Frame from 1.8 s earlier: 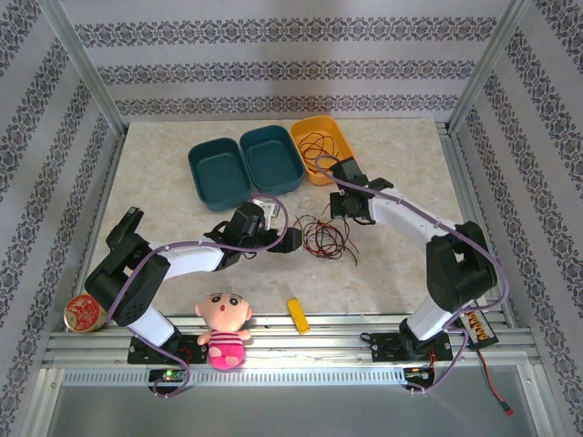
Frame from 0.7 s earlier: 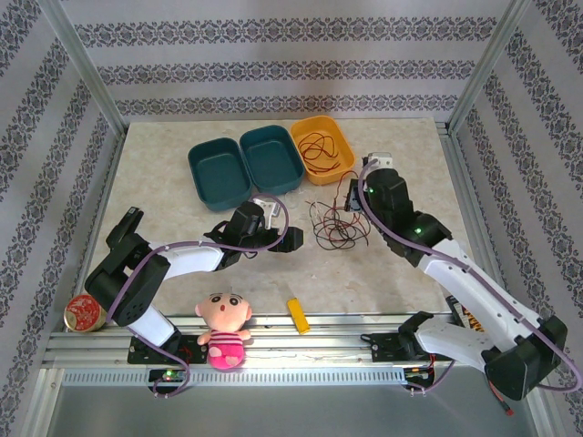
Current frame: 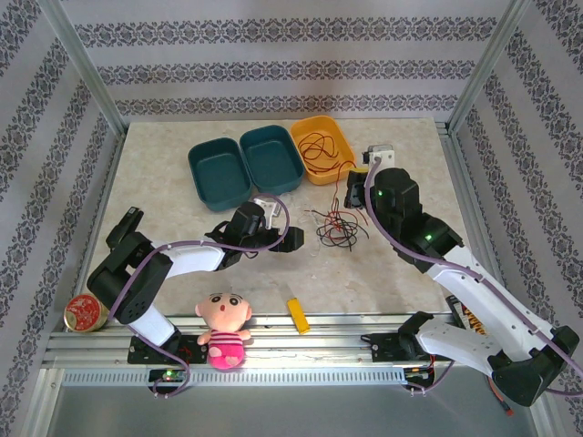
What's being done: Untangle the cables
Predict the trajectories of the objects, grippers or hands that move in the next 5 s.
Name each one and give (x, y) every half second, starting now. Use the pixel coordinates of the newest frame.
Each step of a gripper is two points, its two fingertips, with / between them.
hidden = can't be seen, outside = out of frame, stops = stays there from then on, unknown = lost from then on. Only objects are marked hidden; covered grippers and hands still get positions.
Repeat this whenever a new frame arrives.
red cable: (342, 198) (335, 181) (324, 161) (320, 145) (329, 138) (330, 140) (328, 144) (326, 145) (324, 147) stops
robot's left gripper: (279, 232)/(302, 235) (279, 232)/(302, 235) (279, 232)/(302, 235) (274, 233)/(298, 236) (254, 222)/(281, 224) (242, 222)/(271, 224) (240, 223)/(269, 225) (239, 224)/(269, 227) (241, 227)/(270, 230) stops
robot's right gripper: (353, 171)/(353, 171) (352, 152)/(352, 152) (343, 137)/(343, 137) (342, 124)/(342, 124) (354, 99)/(354, 99) (342, 106)/(342, 106) (343, 115)/(343, 115) (343, 116)/(343, 116) (346, 127)/(346, 127) (343, 133)/(343, 133) (341, 130)/(341, 130)

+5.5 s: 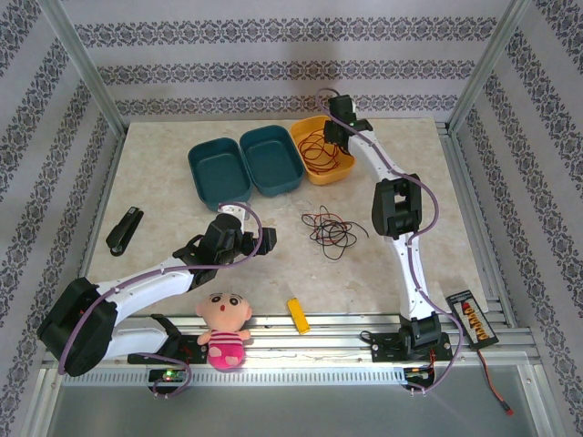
red cable: (328, 227) (327, 228) (327, 228) (327, 228) (327, 228) (327, 228) (326, 225) (322, 207) (322, 190) (326, 179) (330, 169)
black cables: (333, 233) (332, 234) (332, 235) (332, 235) (332, 235) (332, 235) (332, 237) (333, 242) stops
white cable: (312, 215) (312, 215) (312, 215) (312, 215) (312, 215) (312, 215) (312, 215) (313, 219) (313, 224) (311, 229) (309, 233)
robot's left gripper: (243, 228)/(272, 231) (243, 229)/(272, 232) (244, 229)/(273, 232) (260, 224)/(287, 230) (268, 227)/(293, 232) (268, 227)/(294, 232) (268, 227)/(293, 232) (268, 227)/(294, 232) (269, 228)/(294, 233) (268, 228)/(293, 232) (261, 224)/(288, 228)
robot's right gripper: (335, 133)/(340, 135) (334, 135)/(343, 136) (340, 148)/(349, 149) (344, 189)/(354, 189) (333, 215)/(343, 212) (329, 216)/(339, 212) (332, 214)/(332, 214) (331, 197)/(331, 197) (335, 185)/(335, 185) (348, 177)/(348, 177) (352, 165)/(352, 165)

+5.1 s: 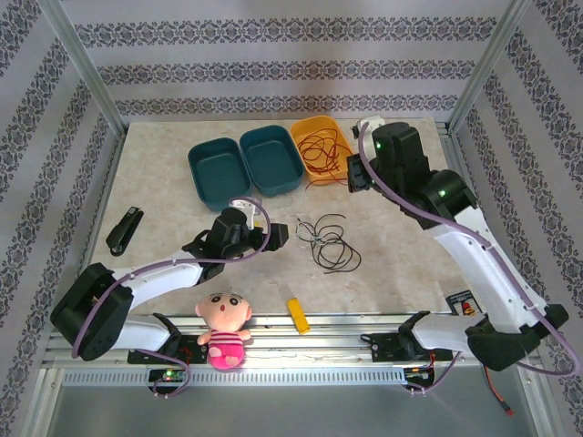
red cable: (331, 167) (332, 149) (329, 143) (326, 147) (325, 151) stops
robot's left gripper: (259, 224)/(285, 227) (251, 223)/(278, 225) (247, 224)/(275, 227) (246, 225)/(275, 229) (248, 227)/(276, 231) stops
robot's right gripper: (353, 159)/(353, 159) (357, 130)/(357, 130) (341, 110)/(341, 110) (336, 122)/(336, 122) (334, 147)/(334, 147) (335, 152)/(335, 152) (333, 142)/(333, 142) (330, 134)/(330, 134) (330, 151)/(332, 153) (338, 145)/(346, 152) (346, 146)/(353, 150)

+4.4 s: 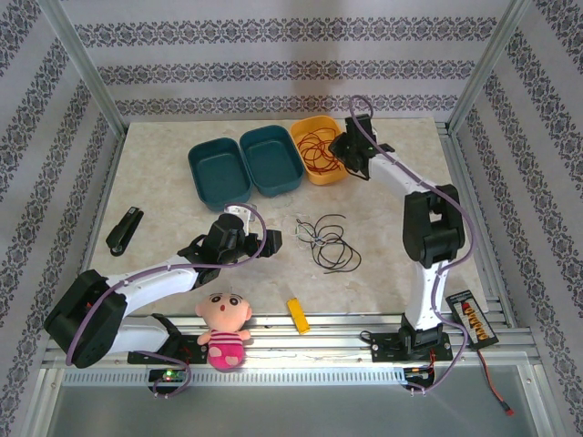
white cable: (290, 210) (290, 210) (290, 210) (290, 210) (290, 210) (290, 211) (292, 217) (295, 224) (295, 224) (295, 225) (291, 219)
robot's left gripper: (251, 230)/(278, 234) (251, 230)/(279, 234) (252, 230)/(279, 233) (252, 230)/(280, 233) (253, 230)/(280, 234) (255, 229)/(282, 232) (275, 215)/(297, 215) (278, 210)/(295, 207) (278, 218)/(292, 216) (282, 213)/(291, 212) (285, 204)/(286, 204)
robot's right gripper: (336, 147)/(343, 154) (346, 147)/(354, 152) (338, 143)/(344, 145) (341, 155)/(345, 156) (334, 163)/(335, 163) (328, 159)/(334, 160) (337, 172)/(355, 175) (343, 194)/(375, 200) (349, 192)/(380, 201) stops

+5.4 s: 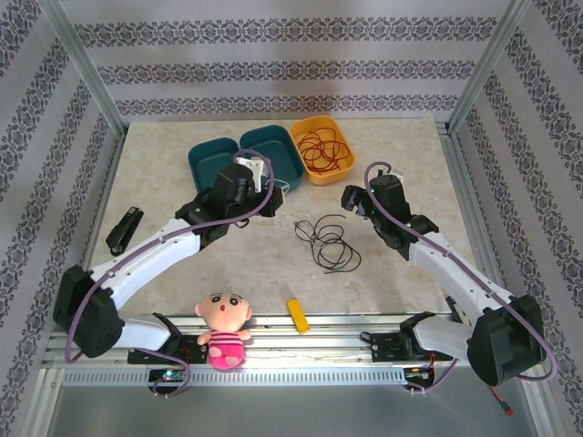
white cable: (284, 202) (279, 164) (264, 142) (259, 144) (261, 149) (265, 155) (274, 163) stops
robot's left gripper: (281, 193)/(281, 193) (273, 157)/(273, 157) (267, 127)/(267, 127) (267, 102)/(267, 102) (260, 106)/(261, 106) (268, 120)/(268, 120) (270, 132)/(273, 132) (262, 147)/(277, 146) (225, 168)/(255, 165) (203, 205)/(232, 198) (201, 217)/(230, 209)
robot's right gripper: (351, 193)/(382, 203) (334, 194)/(363, 200) (331, 192)/(360, 195) (336, 192)/(367, 196) (342, 194)/(373, 200) (351, 196)/(383, 204) (355, 198)/(386, 207) (353, 201)/(382, 209) (324, 199)/(347, 202) (308, 209)/(325, 207) (306, 213)/(320, 210)

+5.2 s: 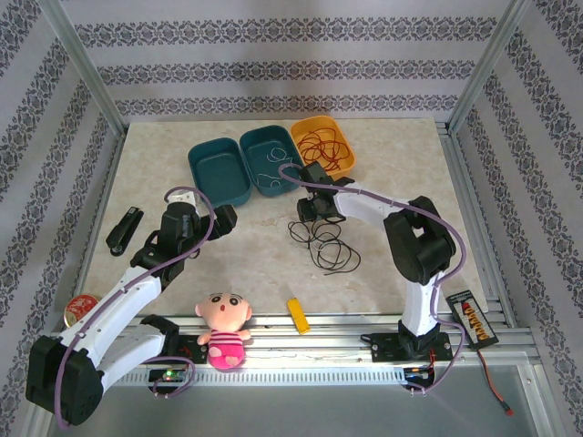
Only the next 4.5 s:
white cable: (305, 230) (305, 230) (305, 229) (303, 221) (296, 192) (288, 168) (276, 160) (265, 155) (266, 159) (267, 164)
robot's left gripper: (201, 218)/(230, 210) (202, 219)/(230, 210) (203, 221)/(230, 211) (205, 223)/(233, 214) (215, 224)/(242, 217) (220, 224)/(246, 217) (219, 222)/(245, 215) (217, 220)/(243, 214) (216, 222)/(243, 216) (221, 225)/(247, 219)
robot's right gripper: (305, 214)/(318, 211) (303, 216)/(315, 213) (304, 219)/(306, 218) (302, 201)/(302, 201) (299, 183)/(299, 183) (301, 167)/(301, 167) (278, 143)/(278, 143) (268, 136)/(268, 136) (269, 144)/(280, 143) (298, 171)/(311, 171)

